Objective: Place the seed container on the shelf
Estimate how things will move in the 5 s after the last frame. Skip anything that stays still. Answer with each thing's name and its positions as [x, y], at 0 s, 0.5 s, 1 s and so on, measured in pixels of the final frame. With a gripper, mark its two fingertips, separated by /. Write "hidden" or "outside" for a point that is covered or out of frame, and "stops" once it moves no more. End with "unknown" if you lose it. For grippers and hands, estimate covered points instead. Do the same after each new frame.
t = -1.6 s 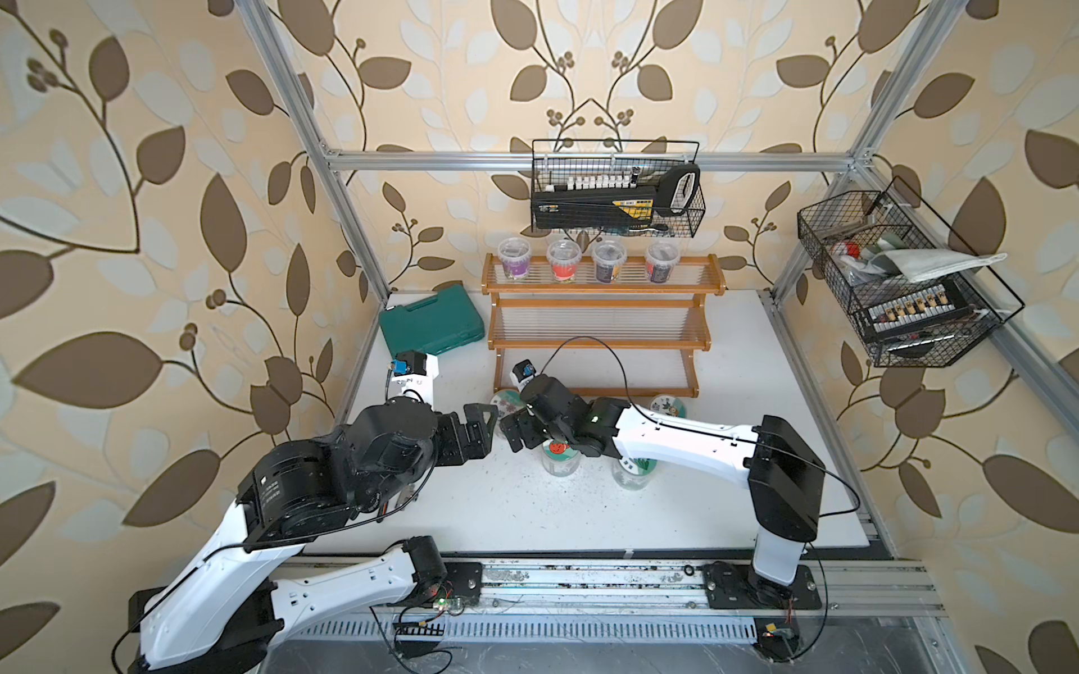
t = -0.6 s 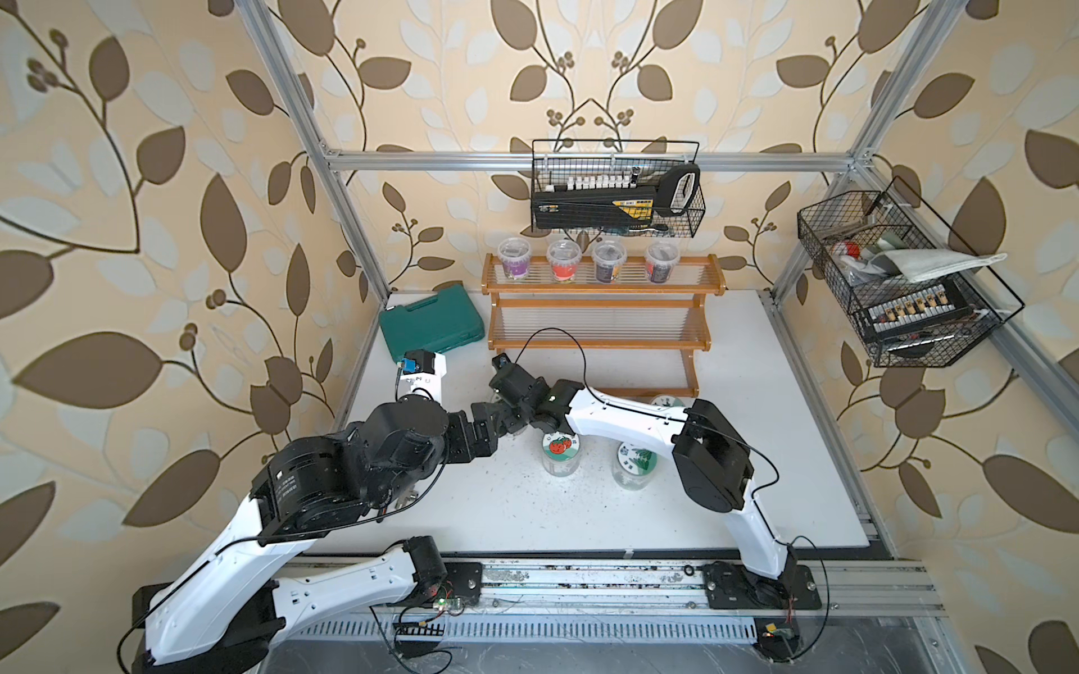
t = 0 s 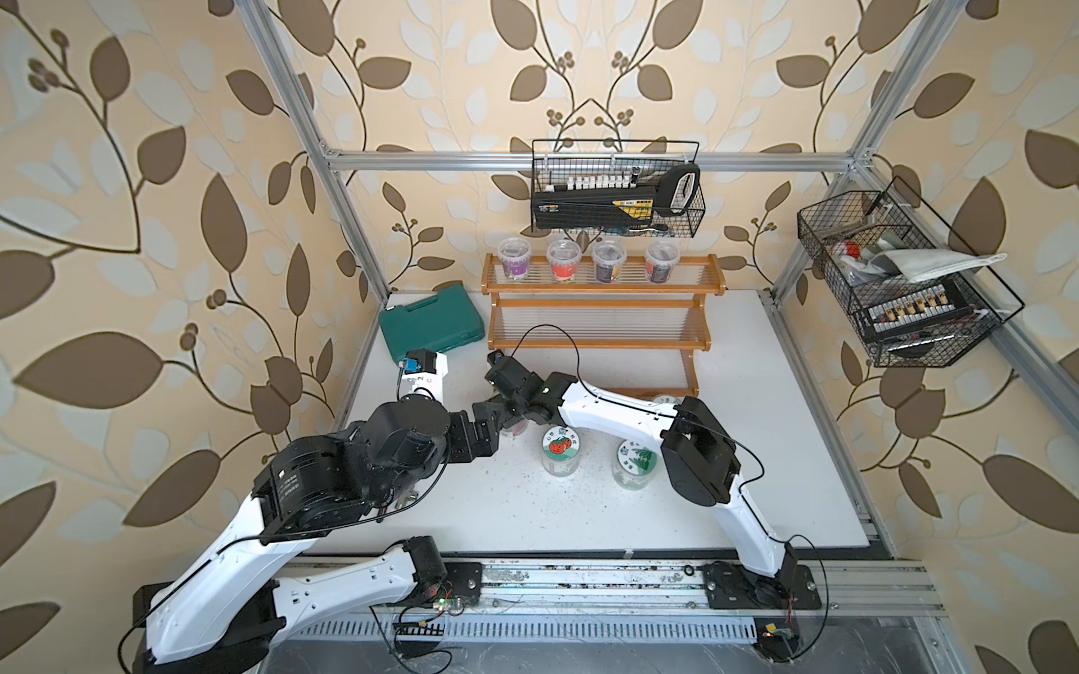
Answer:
clear seed jar with pink and green label: [511, 413] [518, 397] [524, 381] [554, 389] [585, 398] [609, 404] [609, 404] [609, 404] [588, 387] [561, 366] [529, 340]
robot's left gripper: [450, 413]/[503, 409] [450, 413]/[503, 409] [458, 412]/[511, 414] [511, 400]/[557, 425] [565, 400]/[599, 444] [588, 392]/[618, 440] [598, 388]/[627, 436] [600, 390]/[624, 431] [597, 388]/[622, 427] [546, 353]/[581, 375] [508, 333]/[544, 341]
robot's right gripper: [489, 411]/[525, 391] [496, 413]/[526, 396] [512, 387]/[547, 370] [564, 389]/[602, 372] [595, 403]/[630, 385] [594, 415]/[627, 396] [594, 417]/[627, 398] [594, 416]/[626, 397] [602, 410]/[643, 388] [642, 386]/[690, 372] [654, 378]/[702, 369]

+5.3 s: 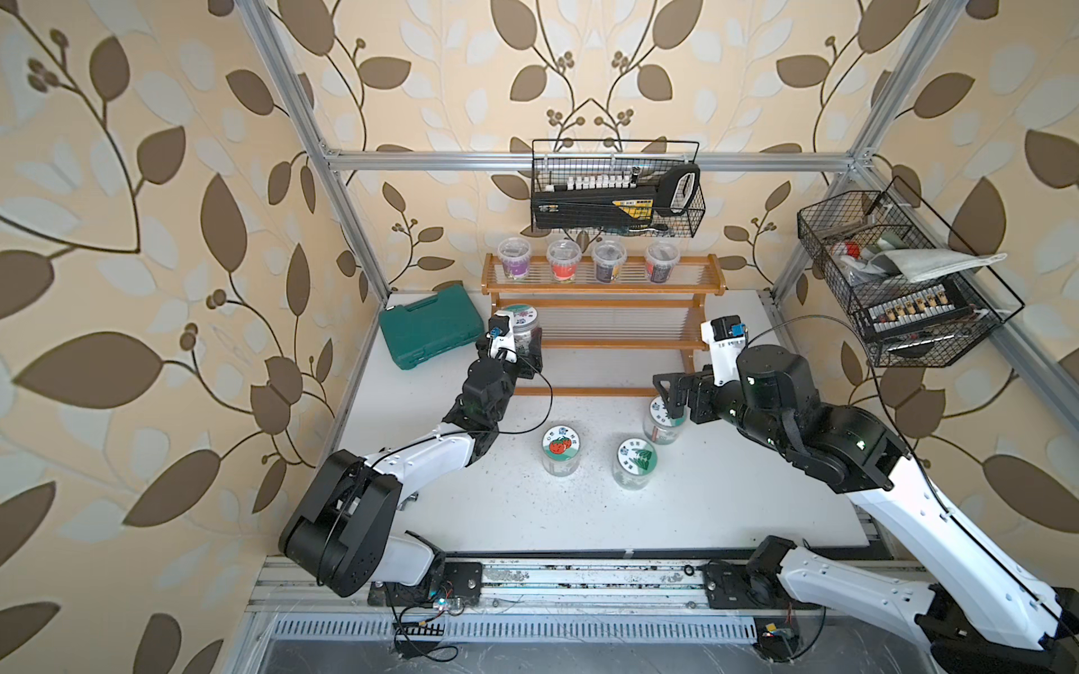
robot's left gripper: [502, 325]/[537, 329] [499, 319]/[533, 321] [501, 312]/[535, 313] [501, 309]/[534, 309] [501, 309]/[534, 308] [501, 310]/[538, 311] [499, 312]/[537, 313] [497, 312]/[535, 312] [497, 306]/[536, 306] [493, 306]/[535, 308] [482, 322]/[527, 321]

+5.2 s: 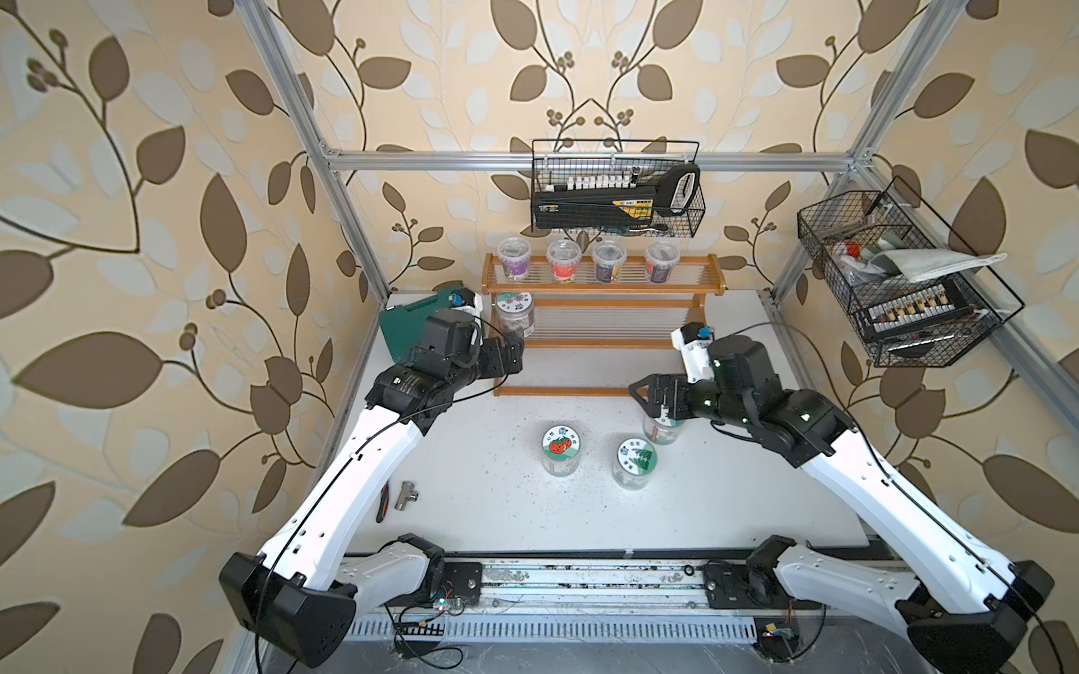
clear seed jar with red tomato label: [560, 450] [560, 450] [560, 450] [562, 449] [566, 449] [569, 448] [575, 444] [582, 438] [593, 428] [603, 419] [612, 411]
robot's left gripper: [478, 349]/[522, 344] [467, 419]/[511, 406] [454, 436]/[499, 422] [452, 438]/[497, 425] [452, 439]/[497, 426] [453, 441]/[498, 428] [453, 441]/[498, 428] [465, 428]/[508, 419] [512, 401]/[543, 413] [573, 414]/[593, 461] [594, 398]/[612, 450]
robot's right gripper: [630, 390]/[670, 388] [552, 440]/[591, 423] [536, 456]/[575, 438] [535, 447]/[576, 431] [547, 444]/[589, 427] [553, 443]/[594, 428] [555, 446]/[591, 435] [560, 438]/[596, 425] [584, 401]/[622, 388] [602, 410]/[640, 395] [602, 416]/[640, 401]

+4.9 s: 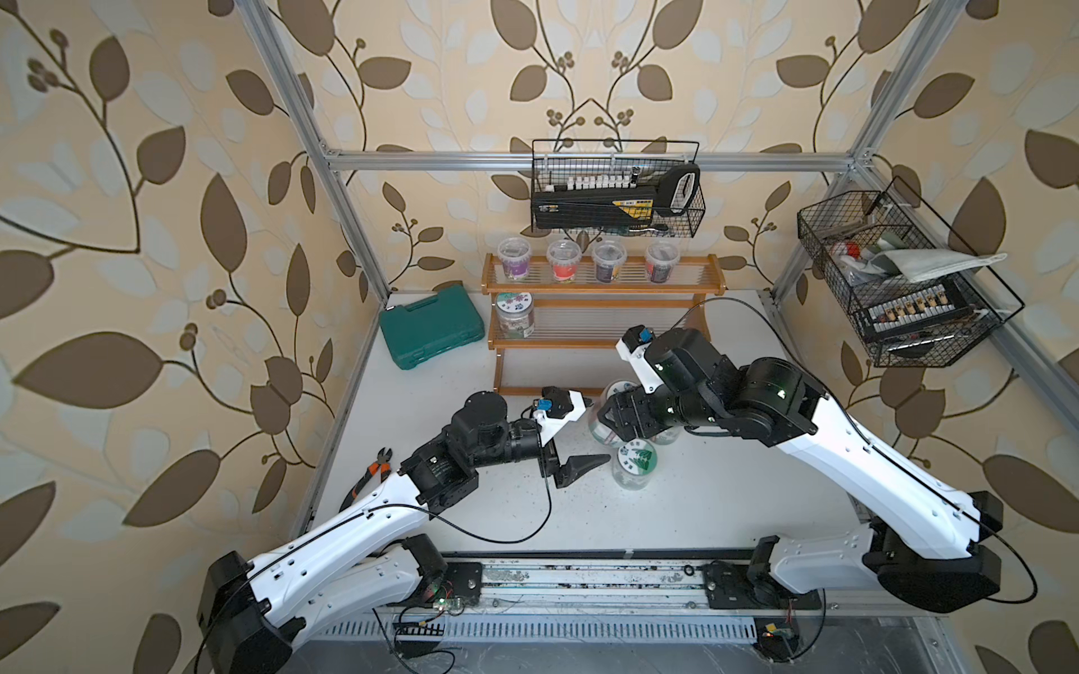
clear seed jar with red tomato label: [612, 411] [612, 409] [612, 408] [612, 408] [611, 395] [594, 370] [579, 350] [571, 337] [563, 325] stops
robot's left gripper: [591, 403]/[608, 455] [604, 389]/[623, 439] [609, 384]/[629, 434] [612, 388]/[629, 430] [611, 380]/[629, 421] [579, 356]/[611, 383] [548, 339]/[583, 349] [543, 324]/[578, 330] [545, 320]/[579, 325] [546, 312]/[579, 315] [549, 309]/[582, 313]
robot's right gripper: [602, 416]/[640, 400] [602, 415]/[638, 400] [599, 414]/[636, 400] [598, 412]/[635, 398] [603, 412]/[645, 393] [625, 400]/[669, 385] [632, 395]/[677, 385] [640, 396]/[683, 388] stops

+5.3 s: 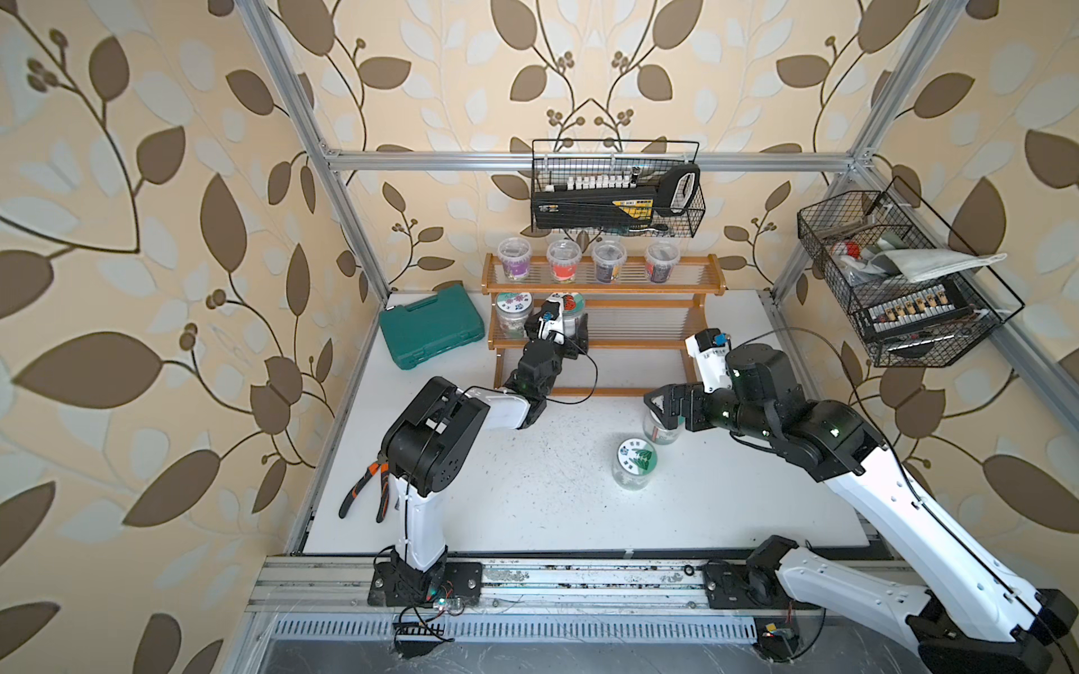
clear seed jar with green vegetable label: [634, 463] [634, 463] [634, 463] [634, 463] [634, 463] [634, 463] [634, 463] [634, 463] [635, 464] [636, 465] [613, 440]
robot's left gripper: [549, 309]/[586, 316] [547, 306]/[587, 314] [543, 305]/[583, 314] [535, 310]/[576, 320] [540, 350]/[579, 355] [588, 414]/[630, 433] [601, 447]/[643, 471] [609, 453]/[650, 476] [621, 450]/[661, 475] [619, 449]/[658, 472] [601, 435]/[639, 453]
robot's right gripper: [646, 398]/[687, 393] [645, 398]/[686, 393] [646, 398]/[687, 393] [648, 400]/[689, 394] [652, 402]/[693, 397] [664, 405]/[706, 403] [681, 400]/[724, 401] [677, 400]/[720, 402] [679, 401]/[722, 403] [680, 402]/[723, 404] [666, 405]/[703, 401]

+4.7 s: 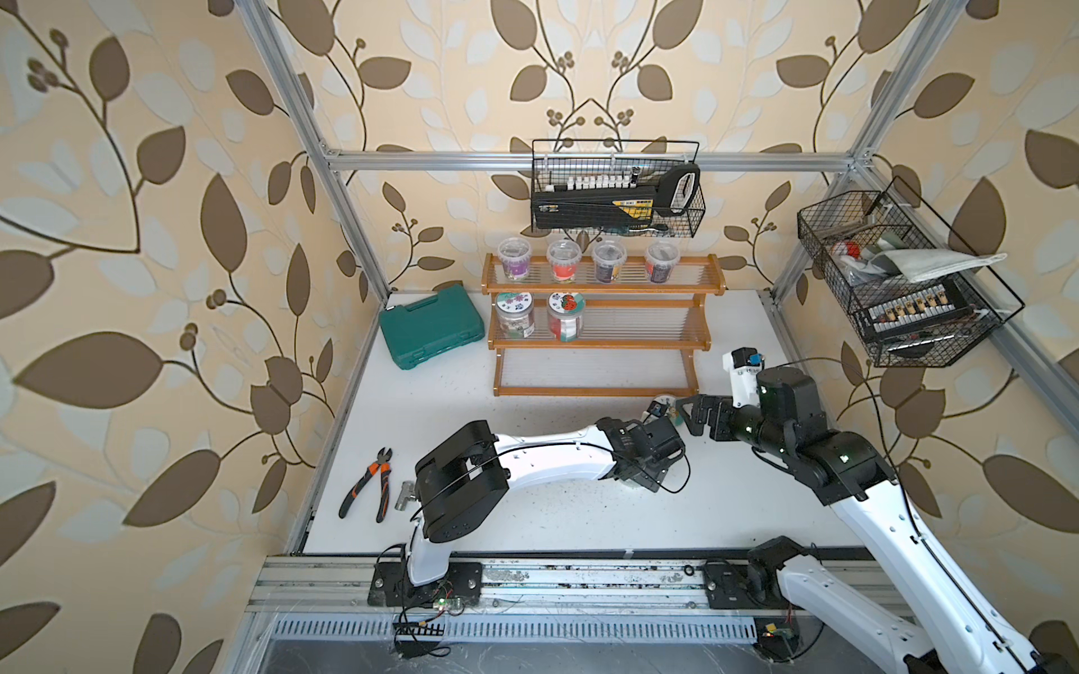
clear seed jar with green vegetable label: [636, 465] [602, 428] [570, 418] [569, 415] [571, 416] [572, 416] [576, 414] [584, 408] [604, 371] [620, 345] [624, 329]
robot's left gripper: [620, 449]/[655, 470] [580, 418]/[621, 432] [548, 406]/[593, 416] [540, 402]/[586, 411] [544, 406]/[590, 415] [544, 407]/[590, 417] [541, 404]/[593, 415] [503, 389]/[554, 397] [495, 394]/[546, 402] [483, 391]/[536, 398] [480, 391]/[533, 397]
robot's right gripper: [678, 404]/[720, 405] [656, 403]/[688, 395] [598, 436]/[621, 401] [566, 444]/[589, 399] [556, 434]/[583, 390] [555, 430]/[577, 393] [557, 432]/[578, 394] [571, 427]/[595, 395] [593, 374]/[624, 355] [610, 347]/[640, 335] [609, 333]/[639, 322]

